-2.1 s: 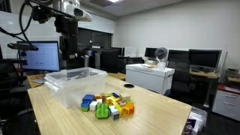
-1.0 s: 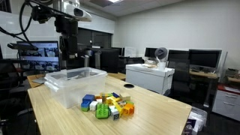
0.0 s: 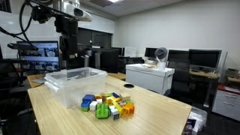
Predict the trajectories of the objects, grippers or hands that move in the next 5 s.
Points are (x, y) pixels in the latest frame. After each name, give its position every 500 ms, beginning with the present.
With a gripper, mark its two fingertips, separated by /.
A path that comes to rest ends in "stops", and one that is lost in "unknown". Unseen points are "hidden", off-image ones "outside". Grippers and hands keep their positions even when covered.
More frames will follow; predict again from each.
gripper: (71, 64)/(65, 61) (71, 64)/(65, 61) (74, 67)/(70, 63) (98, 81)/(93, 75) (110, 102)/(106, 94) (119, 114)/(115, 103) (120, 119)/(116, 109) (117, 117)/(114, 107) (119, 117)/(114, 107) (118, 120)/(113, 110) (122, 110)/(117, 101)

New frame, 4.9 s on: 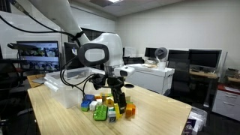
grey, white and teal block stack: (112, 115) (112, 115) (112, 115) (112, 115) (113, 117) (114, 117) (116, 106) (103, 68) (80, 70) (77, 88) (76, 94)
gripper: (121, 113)/(116, 104) (116, 110)/(112, 100) (109, 119)/(106, 107) (114, 117)/(110, 106) (116, 128)/(112, 115) (117, 130)/(115, 120) (120, 117)/(116, 111) (108, 75)/(105, 71) (84, 77)/(80, 72) (79, 82)/(73, 74) (89, 75)/(82, 67)

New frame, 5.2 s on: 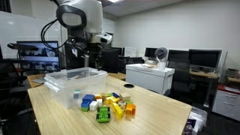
yellow curved block: (119, 111) (119, 111) (119, 111) (119, 111) (119, 111) (118, 111) (117, 111) (115, 115) (114, 118) (113, 113) (113, 113)
gripper: (98, 70)/(92, 63) (122, 85)/(116, 77) (128, 114)/(121, 103) (127, 113)/(120, 104) (130, 104)/(122, 96) (127, 108)/(120, 99) (122, 113)/(116, 104) (120, 125)/(115, 113) (119, 123)/(114, 112) (118, 117)/(114, 107) (119, 116)/(115, 107)

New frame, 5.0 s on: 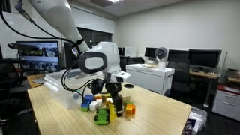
yellow curved block: (113, 113) (112, 114) (112, 115) (112, 115) (112, 115) (112, 115) (112, 115) (112, 115) (112, 117) stops
yellow and white block stack: (114, 105) (116, 108) (119, 109) (121, 108) (122, 106) (122, 106) (122, 106) (121, 106) (120, 106) (123, 104) (121, 81)
orange and green block stack: (130, 109) (130, 109) (131, 108) (132, 107) (134, 106) (135, 106) stops
gripper: (119, 116)/(115, 107) (119, 117)/(116, 111) (120, 116)/(119, 115) (120, 114)/(120, 114) (124, 104)/(124, 104) (124, 104)/(122, 100) (122, 103)/(117, 96) (119, 113)/(114, 105) (120, 114)/(116, 108) (122, 111)/(119, 107) (125, 81)/(122, 79)

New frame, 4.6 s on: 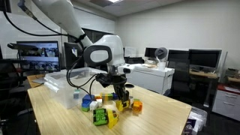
grey, white and teal block stack: (76, 94) (76, 94) (76, 94) (73, 94) stops
yellow and white block stack: (124, 104) (120, 75) (98, 67) (88, 90) (87, 91) stops
wooden cube: (125, 99) (125, 99) (125, 99) (125, 99) (125, 99) (125, 99) (125, 99) (125, 99) (125, 99) (126, 100) (128, 88)
gripper: (124, 107)/(121, 104) (123, 77)/(120, 74) (97, 70)/(94, 68) (86, 71)/(81, 66) (105, 69)/(97, 62) (133, 93)/(125, 84) (135, 102)/(128, 93) (132, 93)/(125, 86) (129, 100)/(123, 93) (125, 105)/(122, 100) (128, 99)/(124, 94)

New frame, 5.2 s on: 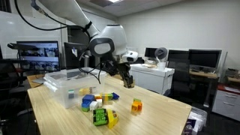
wooden cube: (129, 83) (112, 73) (95, 68) (88, 91) stops
gripper: (129, 88)/(126, 84) (114, 66)/(110, 62) (95, 71)/(91, 66) (97, 72)/(90, 64) (116, 69)/(111, 61) (136, 88)/(133, 78) (138, 108)/(139, 98) (138, 110)/(140, 100) (141, 103)/(142, 94) (137, 104)/(138, 95) (135, 109)/(136, 100)

